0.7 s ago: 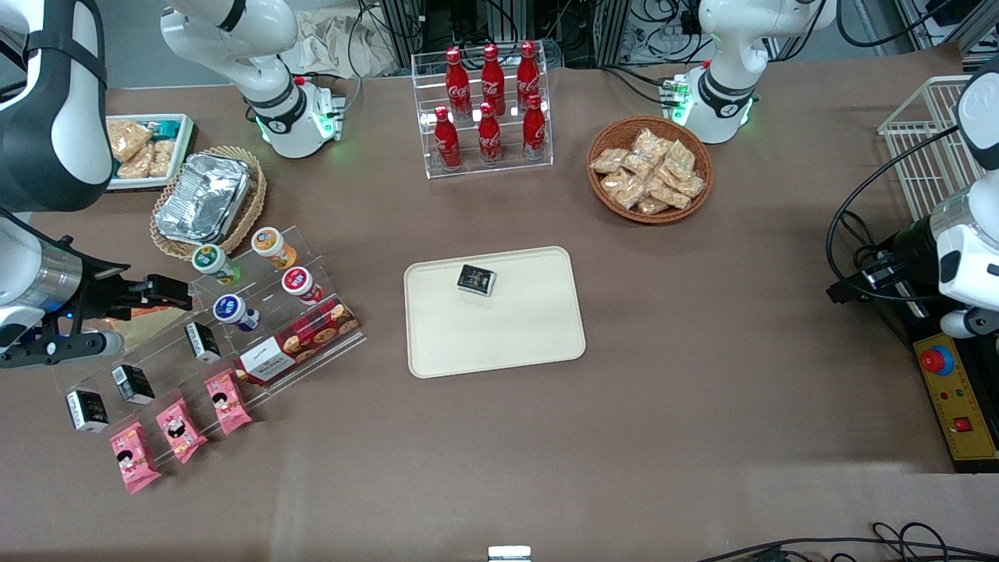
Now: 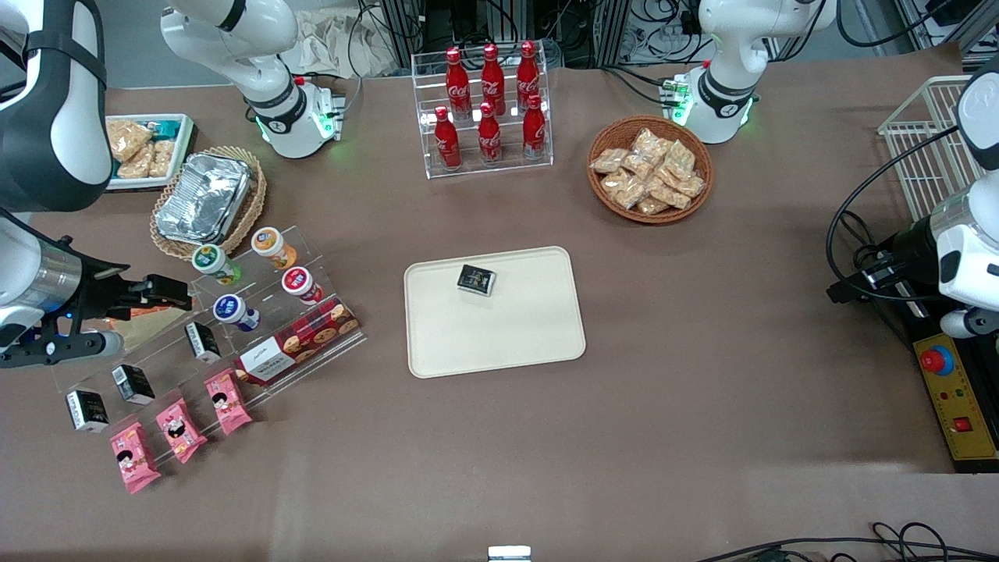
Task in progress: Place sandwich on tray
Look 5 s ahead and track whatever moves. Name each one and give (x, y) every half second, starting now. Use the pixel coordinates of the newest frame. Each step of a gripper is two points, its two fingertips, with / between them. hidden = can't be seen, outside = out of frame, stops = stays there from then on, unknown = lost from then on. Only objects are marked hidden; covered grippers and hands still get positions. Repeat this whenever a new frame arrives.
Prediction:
wrapped triangular sandwich: (144, 315) (144, 315) (144, 315) (144, 315) (144, 315) (144, 315) (144, 315) (137, 315) (126, 314) (114, 313) (149, 313)
gripper: (132, 314)/(188, 305) (105, 300)/(163, 294) (49, 280)/(105, 282) (62, 271)/(113, 279) (62, 271)/(104, 287) (79, 291)/(113, 316) (101, 293)/(132, 319) (115, 304)/(143, 329) (125, 314)/(140, 327) (100, 315)/(109, 322) (106, 310)/(119, 314)

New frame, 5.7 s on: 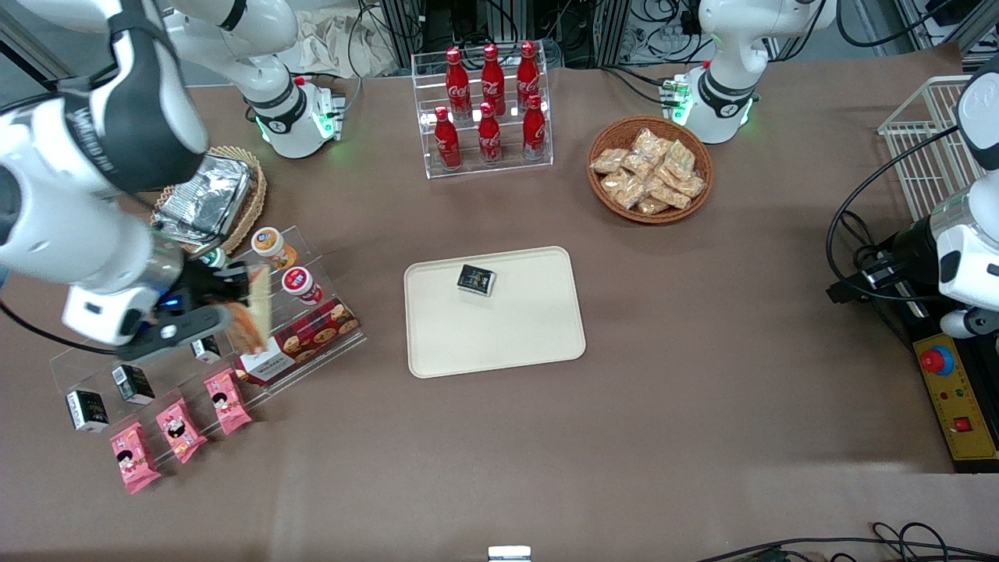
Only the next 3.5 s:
wrapped triangular sandwich: (250, 315) (355, 316) (461, 317) (479, 326) (487, 340) stops
gripper: (235, 308)/(250, 302) (359, 296)/(370, 286) (455, 311)/(461, 300) (474, 325)/(476, 314) (483, 347)/(485, 336) (495, 349)/(496, 328) (487, 359)/(498, 318) (370, 352)/(403, 309)

